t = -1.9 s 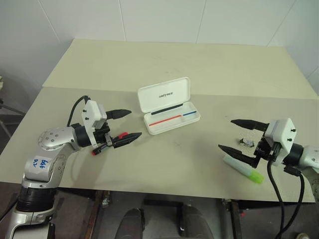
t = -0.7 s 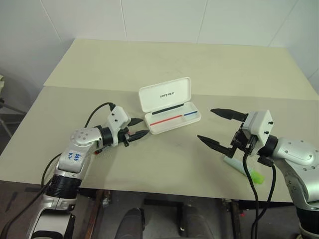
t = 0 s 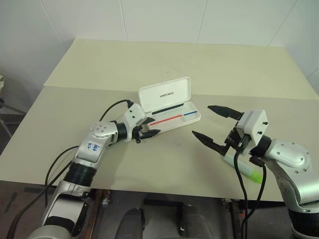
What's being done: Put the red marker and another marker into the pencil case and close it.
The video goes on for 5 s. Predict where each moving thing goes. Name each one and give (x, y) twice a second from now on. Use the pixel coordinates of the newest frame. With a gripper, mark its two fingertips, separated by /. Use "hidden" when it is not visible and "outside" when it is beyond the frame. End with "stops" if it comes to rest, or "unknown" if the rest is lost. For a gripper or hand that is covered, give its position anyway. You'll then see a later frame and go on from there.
white pencil case: (168, 106) (168, 105) (167, 105) (169, 110) (175, 120) (180, 126) stops
left gripper: (155, 119)/(161, 130) (161, 123)/(166, 133) (163, 127)/(168, 136) (163, 133)/(165, 138) (164, 142)/(165, 146) (166, 148)/(167, 152) (161, 142)/(163, 153) (152, 131)/(155, 152) (114, 125)/(125, 145) (106, 133)/(117, 150) (108, 134)/(118, 148)
right gripper: (207, 107)/(192, 131) (207, 104)/(190, 128) (206, 104)/(189, 128) (206, 108)/(191, 132) (222, 121)/(208, 145) (224, 121)/(209, 146) (221, 120)/(207, 145) (218, 122)/(204, 146) (210, 118)/(198, 144) (201, 116)/(191, 144) (198, 116)/(188, 144)

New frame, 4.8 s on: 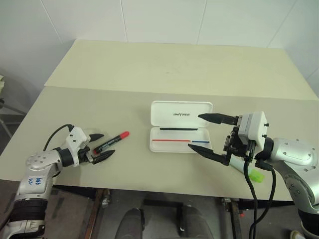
black marker with red cap: (111, 143) (120, 139) (128, 135) (142, 125) (156, 128) (169, 130) (175, 131) (174, 130) stops
green highlighter: (243, 168) (243, 168) (243, 168) (243, 168) (243, 168) (243, 168) (243, 168) (243, 167) (242, 165) (243, 165) (239, 159)
left gripper: (104, 135)/(115, 150) (115, 133)/(123, 145) (126, 132)/(130, 140) (141, 123)/(143, 129) (154, 125)/(156, 132) (167, 127)/(169, 134) (173, 127)/(175, 138) (173, 126)/(174, 145) (173, 125)/(172, 153) (170, 126)/(170, 154) (165, 124)/(164, 153)
right gripper: (197, 116)/(187, 144) (198, 116)/(188, 144) (199, 116)/(188, 144) (200, 117)/(189, 143) (203, 116)/(190, 142) (206, 115)/(191, 141) (214, 119)/(198, 144) (232, 132)/(216, 153) (249, 145)/(233, 163) (253, 157)/(242, 170) (247, 157)/(240, 166)

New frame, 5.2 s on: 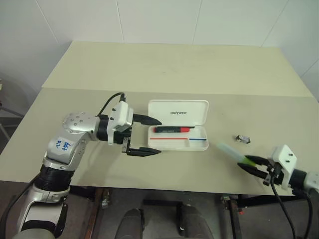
green highlighter: (236, 155) (197, 142) (174, 143) (169, 143) (167, 143) stops
left gripper: (162, 124)/(161, 152) (146, 127)/(147, 153) (140, 131)/(142, 157) (140, 133)/(142, 159) (140, 133)/(142, 159) (141, 132)/(143, 158) (143, 131)/(145, 157) stops
right gripper: (244, 156)/(237, 164) (204, 140)/(201, 150) (179, 138)/(178, 149) (173, 139)/(172, 148) (170, 137)/(171, 150) (169, 127)/(171, 148) (169, 129)/(168, 143) (166, 136)/(165, 140) (165, 138)/(165, 141) (164, 140)/(164, 142) (161, 138)/(161, 140)

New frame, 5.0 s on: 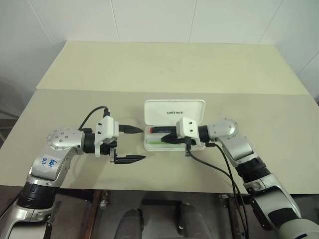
small wrapped eraser: hidden hidden hidden hidden (241, 138) (241, 138) (241, 138) (238, 138) (212, 132) (201, 136) (196, 142)
left gripper: (144, 131)/(146, 157) (144, 131)/(146, 157) (144, 132)/(146, 157) (144, 132)/(146, 158) (151, 129)/(152, 155) (154, 127)/(155, 154) (154, 128)/(156, 154) (154, 128)/(156, 154) (153, 130)/(155, 156) stops
right gripper: (161, 138)/(161, 140) (163, 134)/(163, 136) (164, 131)/(165, 135) (171, 128)/(169, 140) (214, 123)/(209, 140) (236, 125)/(230, 144) (241, 133)/(237, 146) (239, 136)/(237, 142) (213, 130)/(212, 135) (202, 134)/(201, 139) (197, 139)/(196, 145)

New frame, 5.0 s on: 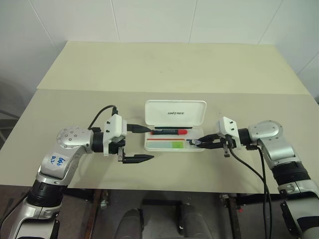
white pencil case: (175, 126) (175, 126) (179, 126) (179, 126) (179, 126) (180, 127) (181, 138) stops
left gripper: (152, 131)/(155, 157) (152, 130)/(154, 157) (144, 129)/(147, 153) (135, 122)/(136, 130) (135, 113)/(136, 115) (152, 107)/(153, 110) (153, 120)/(153, 122) (162, 138)/(162, 140) (167, 139)/(167, 141) (156, 129)/(157, 135) (143, 116)/(148, 132)
right gripper: (197, 139)/(196, 145) (192, 131)/(194, 152) (208, 126)/(203, 152) (212, 122)/(207, 149) (212, 119)/(205, 146) (212, 116)/(204, 144) (212, 117)/(203, 143) (209, 118)/(200, 144) (209, 119)/(198, 144) (210, 120)/(199, 144) (211, 119)/(201, 143)

